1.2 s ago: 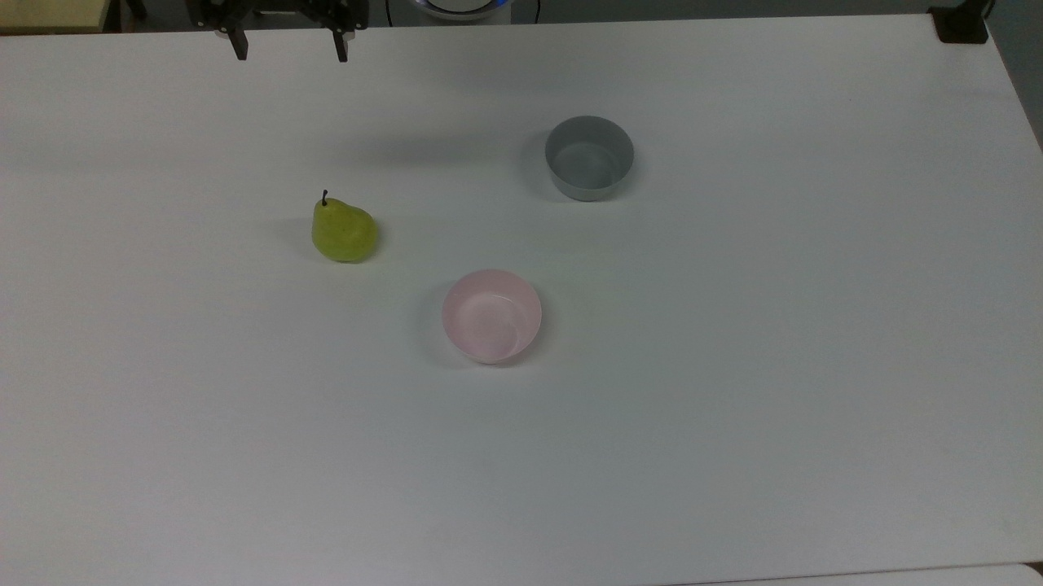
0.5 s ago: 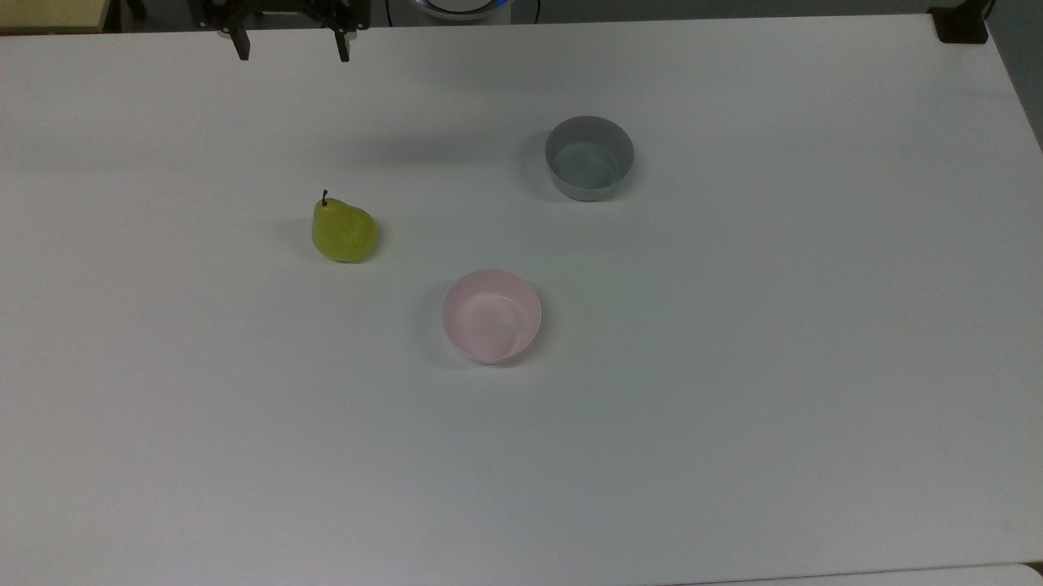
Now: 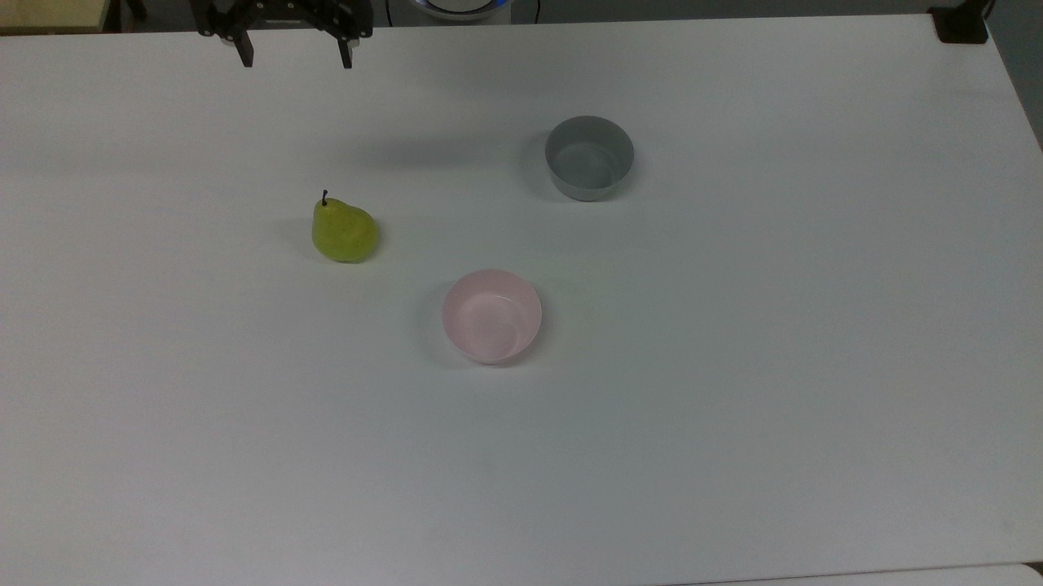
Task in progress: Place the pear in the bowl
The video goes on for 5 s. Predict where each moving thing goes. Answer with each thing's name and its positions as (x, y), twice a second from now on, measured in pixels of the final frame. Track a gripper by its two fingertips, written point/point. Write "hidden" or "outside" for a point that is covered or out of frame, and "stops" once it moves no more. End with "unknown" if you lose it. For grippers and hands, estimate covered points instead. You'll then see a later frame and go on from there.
green pear: (344, 230) (344, 230) (344, 230) (344, 230) (344, 230) (344, 230) (330, 196) (382, 191) (468, 247) (487, 293) (493, 312)
robot gripper: (248, 67)/(349, 68) (263, 139)/(357, 141) (275, 191)/(363, 191) (291, 217)/(372, 217) (304, 227)/(377, 227) (311, 233)/(378, 233) (292, 202)/(369, 201) (342, 198)/(422, 196) (432, 253)/(508, 252) (451, 297)/(525, 298) (452, 307)/(530, 309)

